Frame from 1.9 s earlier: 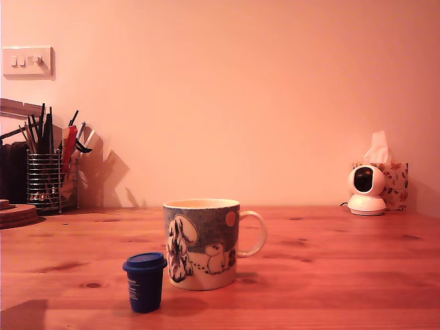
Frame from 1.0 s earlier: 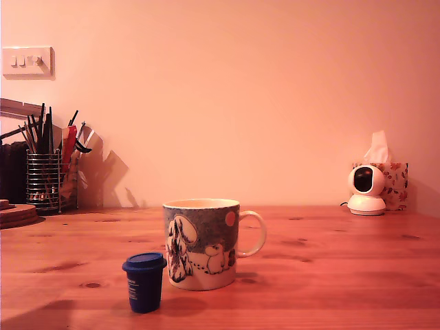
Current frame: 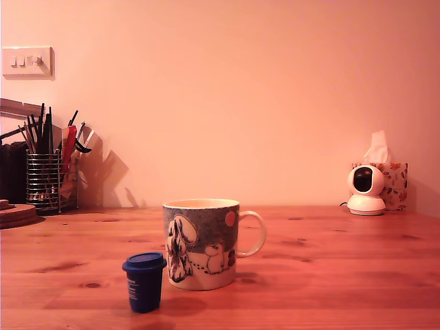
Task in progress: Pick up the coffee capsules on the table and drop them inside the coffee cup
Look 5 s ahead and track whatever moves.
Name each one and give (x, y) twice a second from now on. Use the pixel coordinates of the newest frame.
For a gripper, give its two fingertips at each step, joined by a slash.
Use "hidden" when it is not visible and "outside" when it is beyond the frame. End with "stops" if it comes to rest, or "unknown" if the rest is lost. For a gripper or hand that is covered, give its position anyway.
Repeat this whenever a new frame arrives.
gripper: outside (7, 225)/(7, 225) (14, 248)/(14, 248) (25, 228)/(25, 228) (22, 210)/(42, 210) (20, 219)/(42, 220) (38, 236)/(59, 240) (67, 237)/(84, 245) (82, 256)/(96, 268) (110, 262)/(124, 275) (129, 267)/(144, 280)

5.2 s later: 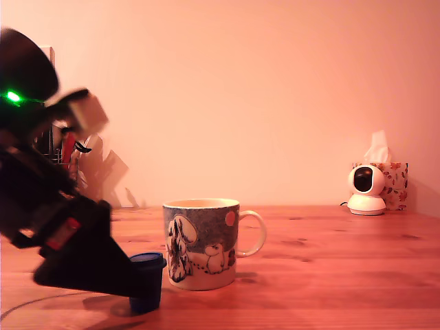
blue coffee capsule: (144, 282) (144, 282) (143, 281) (141, 279) (144, 261) (156, 217) (167, 174) (176, 161) (182, 179) stops
gripper: (134, 277)/(150, 290) (156, 278)/(173, 291) (157, 279)/(171, 289) (159, 280)/(169, 288) (145, 277)/(154, 285) (142, 241)/(153, 243) (182, 133)/(196, 127) (188, 176)/(202, 173) (192, 188)/(206, 186) stops

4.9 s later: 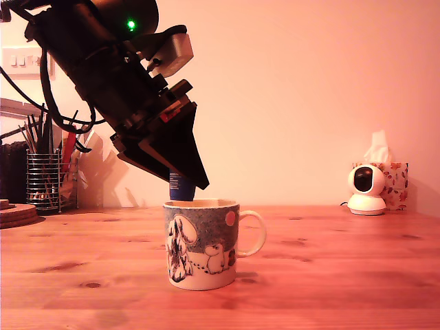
dark brown coffee capsule: hidden hidden hidden hidden (145, 278) (97, 264) stops
gripper: (192, 188)/(206, 186) (188, 187)/(214, 183) (173, 121)/(181, 117) (140, 154)/(140, 154) (85, 207)/(85, 207) (88, 193)/(88, 192) (105, 177)/(105, 177) (98, 177)/(98, 177) (73, 189)/(73, 189) (57, 197)/(76, 194) (39, 202)/(93, 193)

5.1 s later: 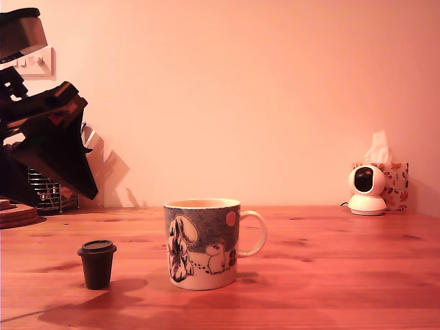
dark brown coffee capsule: (97, 264) (97, 264) (97, 264) (97, 264) (97, 264) (97, 264) (97, 264) (97, 264) (97, 264) (93, 256) (90, 209)
gripper: (38, 202)/(93, 192) (46, 201)/(98, 196) (75, 222)/(122, 220) (79, 241)/(124, 235) (83, 262)/(123, 257) (91, 261)/(112, 258) (91, 261)/(112, 258) (91, 261)/(112, 258) (91, 261)/(112, 258) (88, 256)/(109, 253) (83, 201)/(103, 196)

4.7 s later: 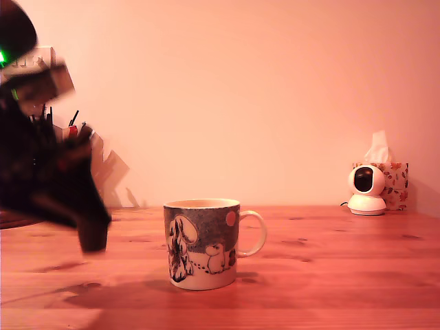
dark brown coffee capsule: (92, 228) (89, 197) (119, 175) (153, 164) (192, 177) (196, 184) (195, 185) hidden hidden hidden hidden
gripper: (87, 230)/(107, 226) (85, 192)/(105, 186) (102, 174)/(120, 165) (152, 163)/(170, 152) (191, 183)/(209, 174) (192, 182)/(210, 175) (191, 182)/(210, 175) (183, 186)/(219, 173) (183, 186)/(215, 176) (178, 140)/(184, 138) (112, 125)/(112, 125)

